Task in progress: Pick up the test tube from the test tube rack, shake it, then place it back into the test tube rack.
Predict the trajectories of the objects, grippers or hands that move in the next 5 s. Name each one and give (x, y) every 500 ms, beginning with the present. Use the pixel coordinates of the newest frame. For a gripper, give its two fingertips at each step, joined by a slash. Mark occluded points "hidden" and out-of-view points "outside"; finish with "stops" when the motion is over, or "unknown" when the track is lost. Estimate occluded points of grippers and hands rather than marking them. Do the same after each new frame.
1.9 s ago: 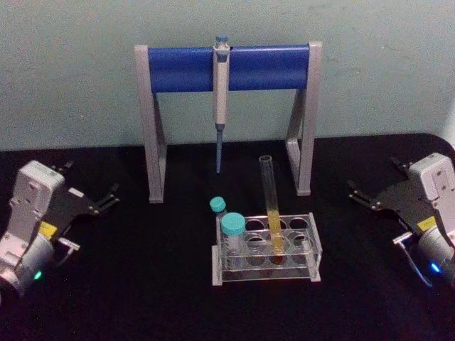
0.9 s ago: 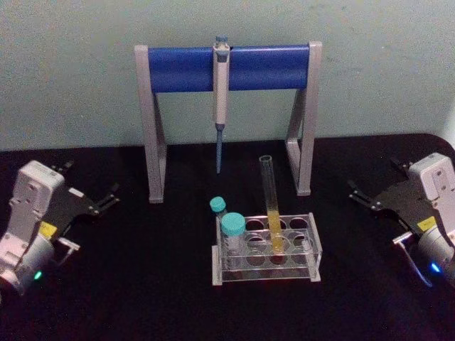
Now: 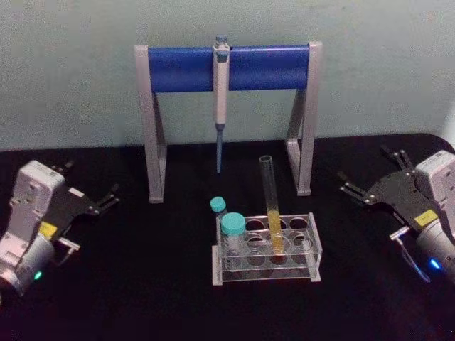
robot's right gripper: (342, 172)/(382, 146) (311, 165)/(349, 137) (276, 181)/(308, 153) (256, 188)/(286, 160) (253, 191)/(283, 164) (254, 193)/(283, 167) (254, 194)/(284, 168) (254, 194)/(284, 168) (259, 188)/(278, 172) (266, 184)/(273, 177) (266, 184)/(273, 177)

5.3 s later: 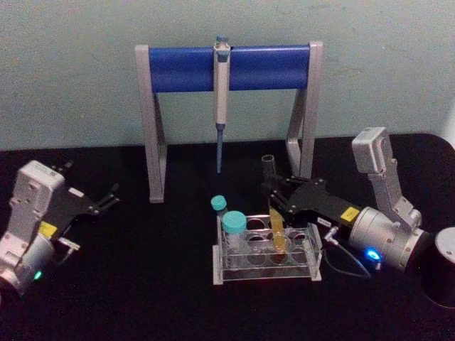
glass test tube with yellow liquid: (274, 206) (279, 191) (297, 159) (324, 151) (320, 153) (299, 166) (322, 181) (322, 170) (316, 153) (306, 160) (304, 177)
robot's right gripper: (267, 183)/(274, 177) (272, 169)/(279, 163) (297, 138)/(305, 131) (324, 132)/(333, 126) (318, 132)/(326, 126) (295, 147)/(302, 139) (316, 164)/(322, 156) (347, 145)/(355, 138) (328, 127)/(337, 121) (289, 135)/(296, 127) (303, 160)/(309, 151)

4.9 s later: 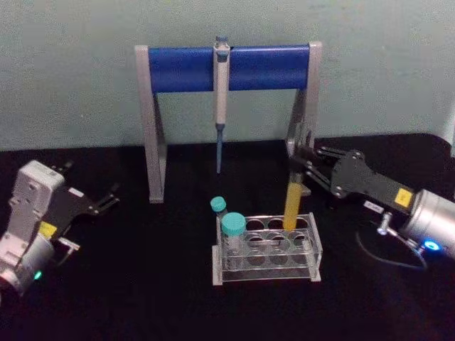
glass test tube with yellow liquid: (296, 178) (334, 173) (321, 161) (310, 157) (305, 179) (337, 173) (327, 162) (308, 162) (296, 168) (288, 175) (280, 181)
robot's right gripper: (296, 156)/(301, 148) (332, 152)/(339, 145) (332, 132)/(341, 126) (303, 133)/(310, 126) (304, 157)/(310, 149) (334, 151)/(341, 144) (323, 133)/(331, 126) (306, 141)/(312, 134) (293, 146)/(300, 139) (284, 154)/(290, 147) (275, 160)/(281, 154)

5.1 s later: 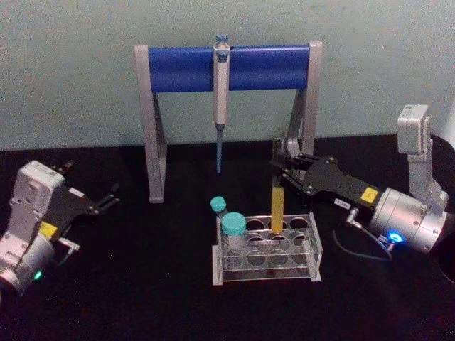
glass test tube with yellow liquid: (278, 183) (276, 189) (274, 196) (272, 202) (272, 205) stops
robot's right gripper: (274, 162)/(280, 155) (270, 170)/(276, 163) (267, 176)/(273, 169) (266, 181)/(272, 174) (266, 184)/(272, 178) (266, 185)/(272, 178) (266, 185)/(271, 178) (266, 184)/(272, 178) (259, 190)/(276, 171) (256, 195)/(280, 168) (260, 186)/(285, 158)

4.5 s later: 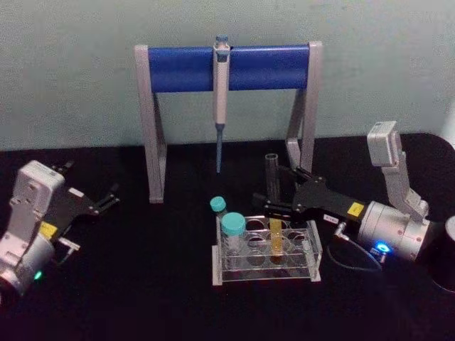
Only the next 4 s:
robot's right gripper: (256, 195)/(280, 168) (260, 186)/(285, 158) (302, 144)/(340, 122) (321, 176)/(359, 162) (320, 191)/(357, 179) stops

